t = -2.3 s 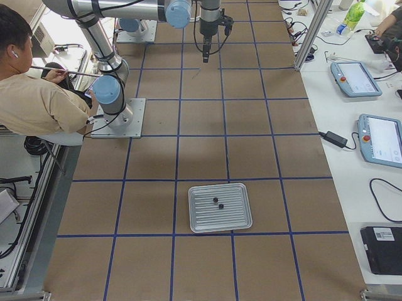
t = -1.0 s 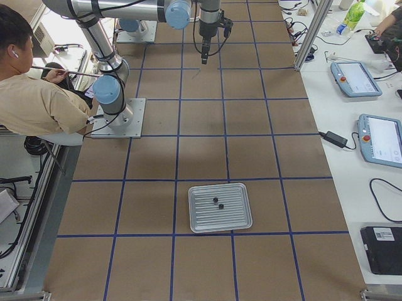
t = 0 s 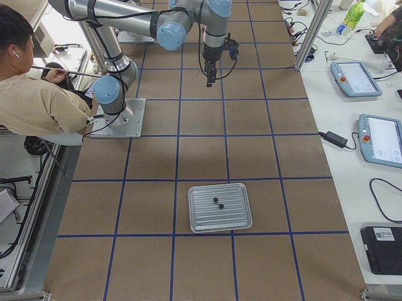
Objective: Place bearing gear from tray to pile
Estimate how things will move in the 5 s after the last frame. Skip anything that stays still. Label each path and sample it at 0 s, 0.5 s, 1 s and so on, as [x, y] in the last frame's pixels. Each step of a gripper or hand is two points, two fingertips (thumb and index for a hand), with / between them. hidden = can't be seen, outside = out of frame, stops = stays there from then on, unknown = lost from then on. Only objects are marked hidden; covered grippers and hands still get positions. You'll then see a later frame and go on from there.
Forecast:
robot's right gripper: [207, 72]/[209, 87] [204, 93]/[212, 109] [207, 131]/[220, 146] [209, 162]/[225, 174] [206, 179]/[224, 189] [209, 190]/[225, 198] [209, 193]/[224, 200] [210, 194]/[222, 200] [210, 195]/[222, 200] [211, 198]/[217, 201] [211, 198]/[216, 201]

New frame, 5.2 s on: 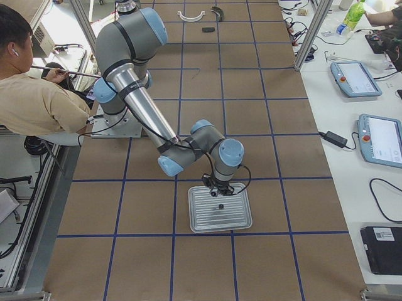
small black bearing gear: [214, 194] [219, 157] [223, 121] [225, 87] [220, 64] [214, 58] [211, 57] [209, 60] [209, 60] [209, 60] hidden
robot's left gripper: outside outside outside outside outside outside outside outside [210, 5]/[210, 12] [211, 38]/[212, 46] [209, 52]/[210, 60]
robot's right gripper: [212, 192]/[217, 195] [220, 159]/[224, 162] [225, 116]/[228, 120] [225, 83]/[227, 87] [220, 60]/[221, 63] [214, 54]/[214, 57] [209, 56]/[210, 59] [210, 52]/[213, 60] [217, 51]/[221, 62] [222, 65]/[229, 77] [224, 90]/[233, 103]

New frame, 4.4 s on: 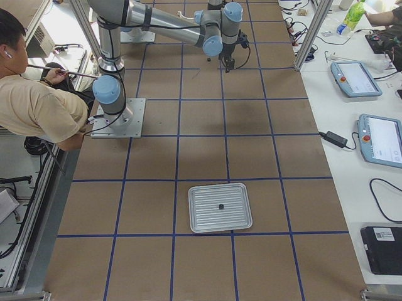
small black bearing gear: [209, 60] hidden hidden [209, 61] [213, 54] [216, 45] [213, 32] [209, 21] [205, 23] stops
seated person's left hand: [62, 70]/[67, 71] [61, 70]/[67, 71] [61, 70]/[67, 71] [61, 70]/[67, 71] [61, 70]/[66, 71] [60, 70]/[66, 71] [60, 70]/[66, 72] [59, 70]/[65, 72] [57, 69]/[62, 72] [49, 68]/[56, 68] [43, 66]/[51, 65]
seated person's right hand: outside outside outside outside outside outside outside outside [95, 76]/[100, 73] [83, 71]/[89, 70] [73, 68]/[79, 68]
robot's left gripper: [211, 31]/[212, 38] [209, 50]/[210, 59] [209, 54]/[209, 63] [209, 58]/[209, 64] [210, 59]/[211, 62] [216, 47]/[216, 50] [216, 28]/[216, 31] [209, 21]/[208, 23] [206, 24]/[205, 26] [206, 22]/[205, 27] [210, 13]/[208, 19]
robot's right gripper: [221, 60]/[227, 72] [225, 83]/[233, 97] [221, 114]/[232, 127] [208, 144]/[222, 159] [206, 176]/[221, 191] [212, 192]/[227, 207] [213, 195]/[227, 210] [214, 198]/[227, 211] [215, 199]/[226, 212] [215, 201]/[225, 211] [217, 203]/[223, 209]

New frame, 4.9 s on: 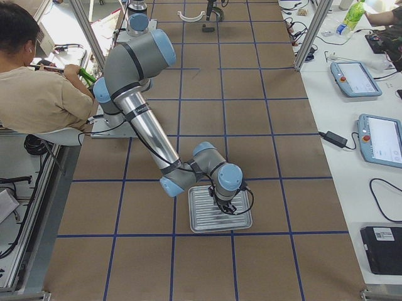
small black bearing gear: [221, 206] [223, 190] [225, 174] [225, 154] [222, 126] [218, 99] [214, 75] [211, 66] [209, 62] stops
seated person's left hand: [42, 66]/[50, 64] [50, 69]/[57, 68] [58, 71]/[64, 72] [64, 74]/[69, 75] stops
seated person's right hand: [73, 67]/[79, 67] [74, 76]/[81, 75] [76, 84]/[83, 83] [77, 90]/[84, 88] [76, 88]/[83, 87] stops
robot's left gripper: [209, 15]/[208, 21] outside/[214, 4] outside outside outside outside outside outside outside outside outside
robot's right gripper: [216, 202]/[223, 210] [217, 205]/[221, 209] [217, 190]/[221, 194] [226, 149]/[229, 153] [226, 110]/[229, 114] [219, 85]/[221, 89] [213, 72]/[214, 75] [210, 63]/[210, 66] [207, 59]/[207, 62] [205, 57]/[206, 62] [213, 50]/[214, 61]

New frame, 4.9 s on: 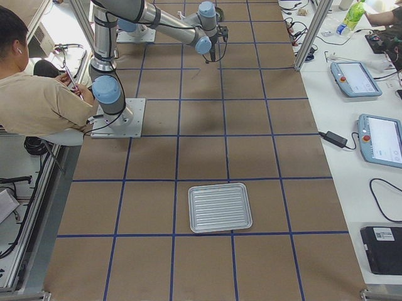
robot's left gripper: outside [218, 1]/[219, 9] [215, 33]/[217, 41] [207, 55]/[207, 64] [207, 57]/[207, 65] [207, 60]/[208, 63] [210, 48]/[211, 51] [210, 27]/[210, 30] [209, 22]/[209, 24] [209, 24]/[209, 26] [209, 25]/[209, 28]
robot's right gripper: [212, 50]/[213, 61] [219, 54]/[220, 66] [218, 57]/[219, 70] [209, 53]/[209, 67] [202, 51]/[203, 64] stops

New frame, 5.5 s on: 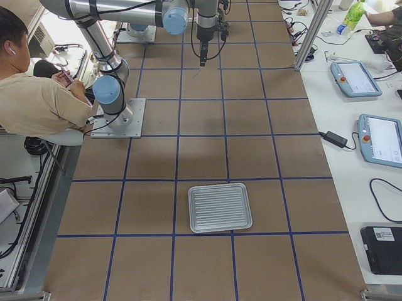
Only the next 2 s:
robot's left gripper: [210, 26]/[210, 28] [212, 19]/[212, 25] [215, 6]/[214, 13] outside outside

